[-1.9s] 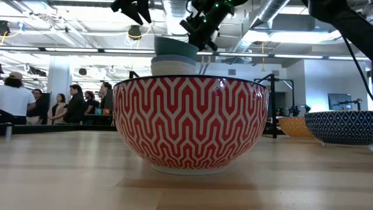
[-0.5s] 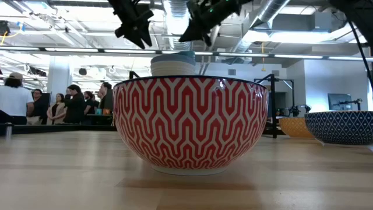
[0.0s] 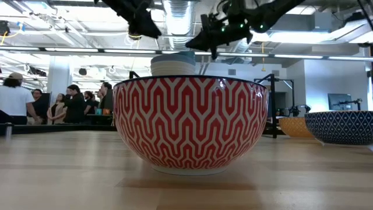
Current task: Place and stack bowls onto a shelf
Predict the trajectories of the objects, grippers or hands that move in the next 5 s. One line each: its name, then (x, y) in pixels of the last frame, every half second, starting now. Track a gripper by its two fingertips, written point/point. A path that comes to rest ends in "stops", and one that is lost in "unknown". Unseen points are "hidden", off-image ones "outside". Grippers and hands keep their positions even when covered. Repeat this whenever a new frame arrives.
robot's left gripper: (158, 39)/(161, 36) (159, 52)/(163, 49) (157, 61)/(160, 59) (158, 40)/(162, 35) (168, 31)/(174, 23) (171, 27)/(179, 17) (154, 47)/(165, 39) (149, 59)/(161, 52) (157, 84)/(168, 77) (163, 89)/(173, 82) (162, 102)/(172, 95)
robot's right gripper: (186, 45)/(186, 45) (183, 53)/(183, 53) (187, 52)/(188, 53) (206, 40)/(206, 40) (229, 32)/(229, 32) (239, 39)/(241, 46) (215, 93)/(223, 101) (215, 114)/(222, 119) (211, 96)/(220, 103) (232, 54)/(240, 64) (252, 44)/(260, 54)

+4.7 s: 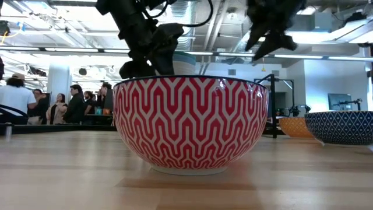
plain red bowl: hidden hidden hidden hidden (211, 87) (222, 60) (230, 45) (231, 45) (231, 48) (232, 47) (235, 44)
robot's left gripper: (164, 95)/(175, 88) (165, 101)/(175, 94) (177, 110)/(185, 104) (177, 117)/(177, 117) (188, 101)/(188, 101) (210, 63)/(210, 63) (219, 47)/(219, 47) (219, 46)/(219, 46) (217, 46)/(217, 46) (218, 43)/(218, 43) (220, 37)/(220, 37)
robot's right gripper: (243, 50)/(252, 60) (256, 41)/(266, 52) (266, 37)/(276, 49) (277, 37)/(286, 47) (278, 37)/(287, 46) (276, 30)/(284, 39) (277, 22)/(285, 32) (271, 23)/(278, 33) (252, 7)/(259, 16) (242, 34)/(250, 39) (246, 43)/(247, 43)

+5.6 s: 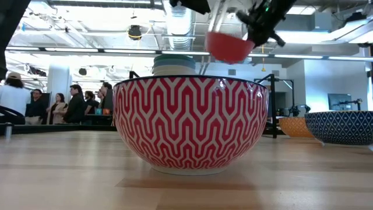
plain red bowl: (229, 48) (230, 73) (226, 61) (224, 55) (223, 54) (221, 52) (209, 40) (192, 34) (182, 46) (181, 55) (179, 58)
robot's left gripper: (206, 14)/(209, 13) (189, 32)/(192, 31) (181, 39)/(184, 39) (174, 64)/(176, 64) (173, 74)/(174, 74) (172, 72)/(172, 72) (172, 50)/(172, 50) (160, 48)/(160, 48) (158, 45)/(158, 45) (159, 45)/(159, 45) (167, 40)/(167, 40)
robot's right gripper: (242, 53)/(243, 53) (243, 76)/(243, 76) (237, 65)/(237, 65) (236, 59)/(236, 59) (236, 59)/(236, 59) (234, 58)/(234, 58) (223, 45)/(223, 45) (201, 44)/(201, 44) (193, 52)/(194, 52) (193, 51)/(195, 54) (191, 43)/(194, 49)

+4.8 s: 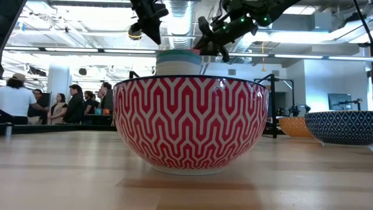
robot's left gripper: (160, 44)/(160, 44) (183, 38)/(183, 38) (193, 53)/(193, 53) (194, 61)/(194, 61) (193, 49)/(193, 49) (196, 49)/(196, 49) (188, 16)/(188, 16) outside outside (166, 12)/(170, 5) (153, 74)/(162, 55)
robot's right gripper: (192, 49)/(195, 53) (202, 25)/(206, 32) (222, 21)/(227, 27) (222, 21)/(226, 27) (225, 16)/(229, 24) (245, 16)/(250, 23) (252, 17)/(256, 25) (282, 30)/(285, 39) (326, 48)/(331, 59) (329, 52)/(339, 67) outside

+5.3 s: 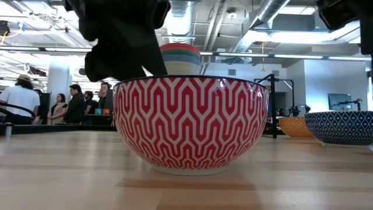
red and white patterned bowl: (191, 122) (190, 122) (183, 120) (161, 108) (181, 79) (202, 44) (206, 44) (214, 39) (217, 35) (217, 33) (218, 36)
robot's left gripper: (154, 94)/(164, 78) (160, 102)/(172, 88) (152, 138)/(161, 131) (159, 134)/(160, 134) (179, 97)/(180, 96) (192, 67)/(192, 66) (196, 62)/(196, 62) (199, 53)/(200, 53) (205, 38)/(205, 38) (205, 32)/(205, 32) (208, 33)/(208, 32)
robot's right gripper: outside (357, 45)/(368, 61) (351, 42)/(362, 57) (350, 43)/(361, 58) (351, 42)/(361, 58) (346, 35)/(355, 52) outside/(280, 9) (259, 13)/(260, 25) (232, 13)/(233, 23) (227, 28)/(230, 35) (229, 36)/(232, 42)

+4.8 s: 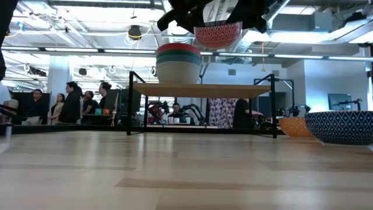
red and white patterned bowl: (218, 35) (217, 38) (218, 37) (219, 35) (221, 36) (224, 44) (227, 57) (231, 71) (231, 78) stops
robot's left gripper: (207, 33)/(207, 33) (209, 31)/(210, 31) (210, 31)/(210, 30) (211, 30)/(212, 30) (212, 30)/(213, 29) (219, 20)/(220, 19) (217, 8)/(217, 8) (203, 25)/(204, 25) (197, 32)/(201, 30) (195, 34)/(200, 32) (188, 38)/(191, 36)
robot's right gripper: (228, 33)/(232, 39) (230, 40)/(233, 44) (229, 39)/(232, 44) (228, 36)/(230, 43) (229, 43)/(230, 45) (231, 51)/(231, 52) (233, 61)/(233, 61) (236, 72)/(236, 73) (237, 82)/(238, 82) (236, 69)/(244, 74) (270, 64)/(278, 68)

